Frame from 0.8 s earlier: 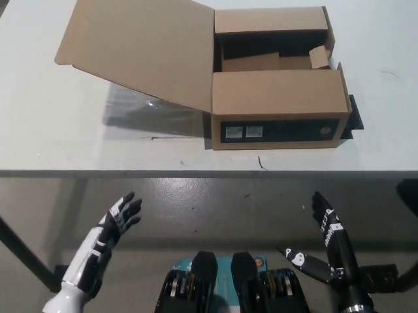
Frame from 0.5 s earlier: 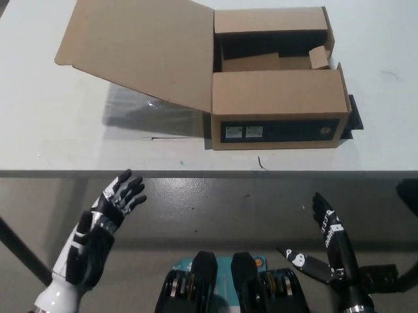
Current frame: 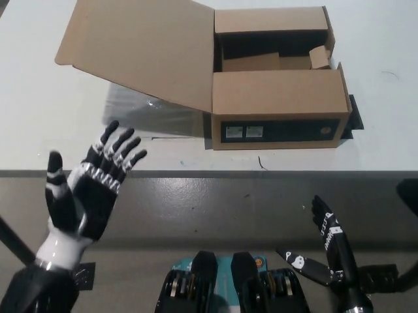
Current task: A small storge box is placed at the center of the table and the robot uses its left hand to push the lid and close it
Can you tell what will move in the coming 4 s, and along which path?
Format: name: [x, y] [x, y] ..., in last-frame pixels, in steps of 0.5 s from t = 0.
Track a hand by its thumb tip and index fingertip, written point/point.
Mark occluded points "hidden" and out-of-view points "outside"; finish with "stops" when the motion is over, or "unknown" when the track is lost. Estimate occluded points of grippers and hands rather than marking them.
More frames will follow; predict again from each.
brown cardboard box lid: [141, 47] [141, 47] [141, 47] [143, 41] [188, 40] [249, 47] [290, 58] [291, 52] [286, 53]
left robot hand: [55, 153]/[116, 122] [56, 118]/[121, 102] [59, 104]/[125, 92] [69, 72]/[131, 71] [106, 33]/[164, 40] [165, 16]/[209, 30] [235, 39]/[251, 50] [268, 44]/[275, 29] [214, 89]/[238, 32]
right robot hand: [277, 250]/[317, 196] [279, 249]/[319, 196] [281, 248]/[323, 194] [282, 248]/[324, 193] [280, 247]/[323, 193] [280, 247]/[322, 194] [280, 248]/[322, 194] [280, 241]/[322, 186] [281, 241]/[322, 185]

